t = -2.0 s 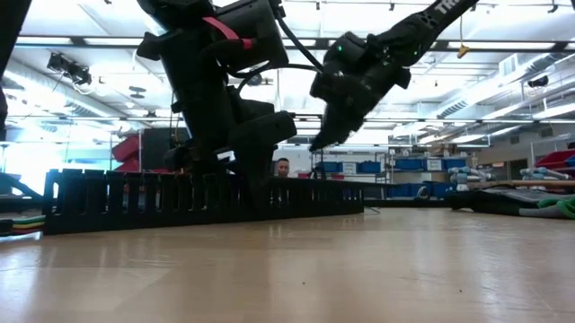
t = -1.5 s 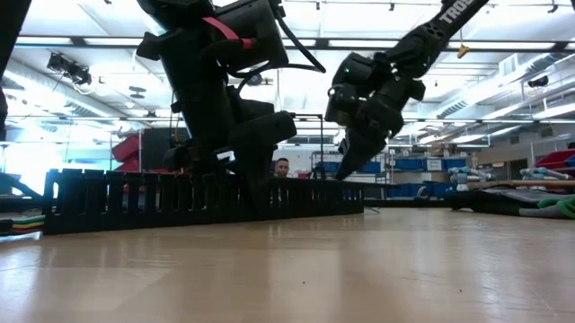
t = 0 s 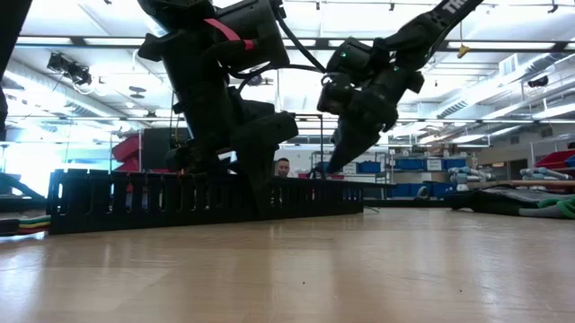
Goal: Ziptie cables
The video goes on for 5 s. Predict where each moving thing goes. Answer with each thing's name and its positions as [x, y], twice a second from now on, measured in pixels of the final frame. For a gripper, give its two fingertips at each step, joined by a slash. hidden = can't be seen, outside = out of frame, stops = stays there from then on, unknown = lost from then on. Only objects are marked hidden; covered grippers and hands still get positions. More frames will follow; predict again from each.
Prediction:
robot's left gripper: [236, 212]/[262, 212] [234, 214]/[260, 213] [244, 213]/[269, 210] [244, 213]/[271, 208] [244, 213]/[272, 208] [244, 213]/[271, 208] [238, 216]/[276, 208] [216, 183]/[246, 177] [179, 148]/[200, 132] [189, 140]/[211, 110] [163, 166]/[196, 149]
robot's right gripper: [328, 171]/[328, 171] [305, 185]/[305, 185] [312, 186]/[312, 186] [308, 185]/[308, 185] [304, 183]/[304, 183] stops

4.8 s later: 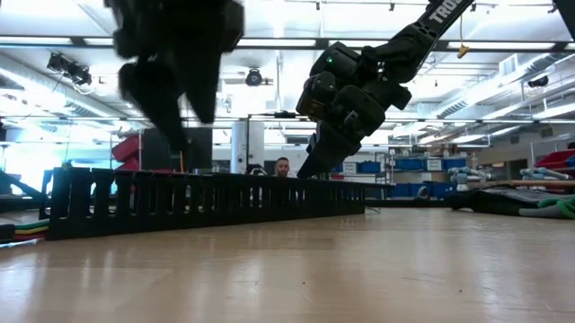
robot's left gripper: [187, 147]/[211, 123] [164, 181]/[200, 168] [157, 204]/[197, 204] [159, 204]/[200, 204] [153, 216]/[196, 218] [161, 215]/[194, 217] [165, 216]/[192, 216] [167, 216]/[195, 216] [164, 216]/[191, 217] [166, 216]/[193, 216] [160, 216]/[187, 217]
robot's right gripper: [304, 181]/[304, 181] [300, 178]/[300, 178] [302, 178]/[302, 178] [303, 178]/[303, 178] [302, 177]/[302, 177] [302, 177]/[302, 177] [302, 174]/[302, 174] [294, 163]/[294, 163] [300, 177]/[300, 177] [289, 172]/[289, 172] [303, 179]/[303, 179]

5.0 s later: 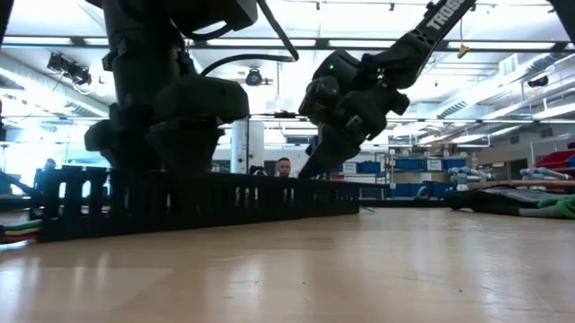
black slotted cable duct: [195, 202] [181, 201] [185, 201] [199, 201] [175, 203] stops
long black duct cover: [248, 179] [238, 178] [239, 178] [248, 178] [229, 178] stops
multicolored cable bundle: [171, 219] [162, 219] [164, 219] [173, 218] [157, 221] stops
robot's left gripper: [160, 216]/[187, 217] [157, 217]/[185, 218] [161, 217]/[188, 217] [167, 216]/[195, 216] [157, 217]/[185, 218] [160, 217]/[188, 217] [158, 217]/[187, 218] [151, 217]/[187, 219] [143, 202]/[184, 197] [51, 192]/[70, 189] [50, 224]/[74, 233]
robot's right gripper: [303, 179]/[303, 179] [283, 188]/[283, 188] [276, 182]/[276, 182] [292, 161]/[292, 161] [292, 198]/[292, 198] [281, 193]/[281, 193] stops

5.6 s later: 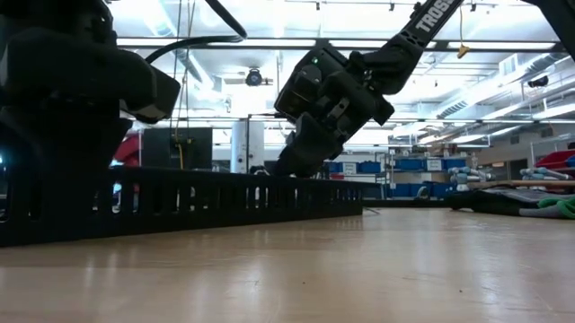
long black duct cover: [231, 177] [229, 177] [228, 177] [230, 177] [235, 177] [213, 176] [207, 175] [214, 176] [217, 176] stops
robot's left gripper: [55, 225]/[72, 231] [62, 226]/[81, 230] [65, 226]/[84, 230] [75, 225]/[97, 228] [78, 225]/[101, 228] [62, 228]/[83, 231] [85, 225]/[109, 228] [73, 229]/[104, 232] [79, 221]/[108, 225] [105, 209]/[135, 210] [122, 206]/[151, 203]
robot's right gripper: [276, 176]/[276, 176] [278, 162]/[278, 162] [292, 177]/[292, 177] [265, 166]/[265, 166] [287, 157]/[287, 157] [278, 204]/[278, 204] [273, 199]/[273, 199] [278, 200]/[278, 200] [276, 198]/[276, 198] [272, 193]/[272, 193] [272, 191]/[272, 191]

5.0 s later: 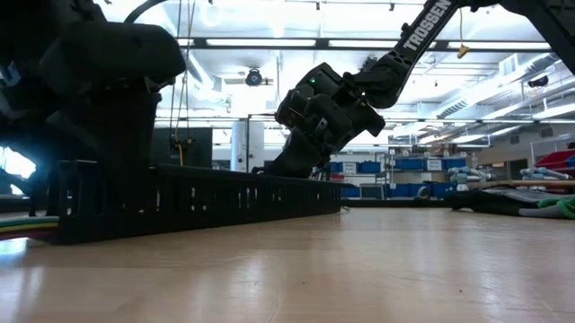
black slotted cable duct: [188, 200] [188, 200] [193, 199] [199, 198] [206, 196] [206, 201] [206, 201] [207, 201] [213, 201] [219, 202] [225, 202]
long black duct cover: [222, 176] [222, 176] [223, 175] [226, 175] [229, 173] [231, 178] [231, 178] [232, 178] [236, 178] [240, 178] [244, 179]
multicolored cable bundle: [167, 220] [168, 220] [170, 219] [172, 217] [174, 215] [175, 220] [175, 220] [175, 220] [177, 221] stops
robot's left gripper: [122, 206]/[151, 203] [125, 207]/[154, 203] [135, 204]/[165, 200] [131, 204]/[160, 201] [132, 206]/[166, 200] [128, 186]/[179, 175] [60, 136]/[104, 113] [59, 182]/[99, 180] [91, 201]/[121, 191] [130, 196]/[170, 187] [138, 200]/[180, 198]
robot's right gripper: [272, 191]/[272, 191] [269, 189]/[269, 189] [260, 168]/[260, 168] [276, 167]/[276, 167] [289, 181]/[289, 181] [293, 184]/[293, 184] [295, 184]/[295, 184] [294, 184]/[294, 184] [298, 185]/[298, 185] stops

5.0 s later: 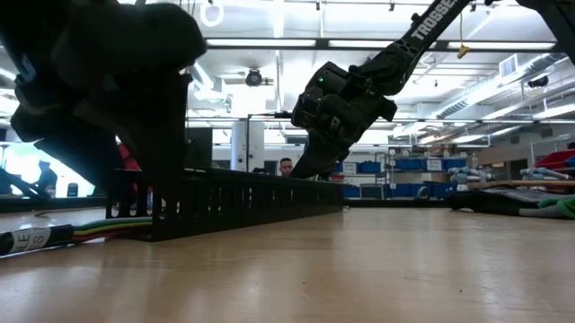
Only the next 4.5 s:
black slotted cable duct: [225, 202] [213, 202] stops
long black duct cover: [244, 179] [236, 178] [236, 178] [238, 178] [240, 179] [240, 179] [241, 179] [239, 178] [231, 177] [232, 177]
robot's left gripper: [138, 200]/[180, 198] [142, 200]/[185, 199] [138, 204]/[181, 204] [137, 204]/[180, 204] [133, 200]/[174, 203] [151, 186]/[190, 189] [138, 192]/[176, 196] [143, 195]/[176, 195] [153, 194]/[179, 193] [152, 194]/[178, 193]
robot's right gripper: [298, 188]/[298, 188] [295, 186]/[295, 186] [294, 186]/[294, 186] [295, 186]/[295, 186] [296, 188]/[296, 188] [297, 189]/[297, 189] [296, 189]/[296, 189] [296, 189]/[296, 189] [286, 186]/[286, 186] [284, 183]/[284, 183]

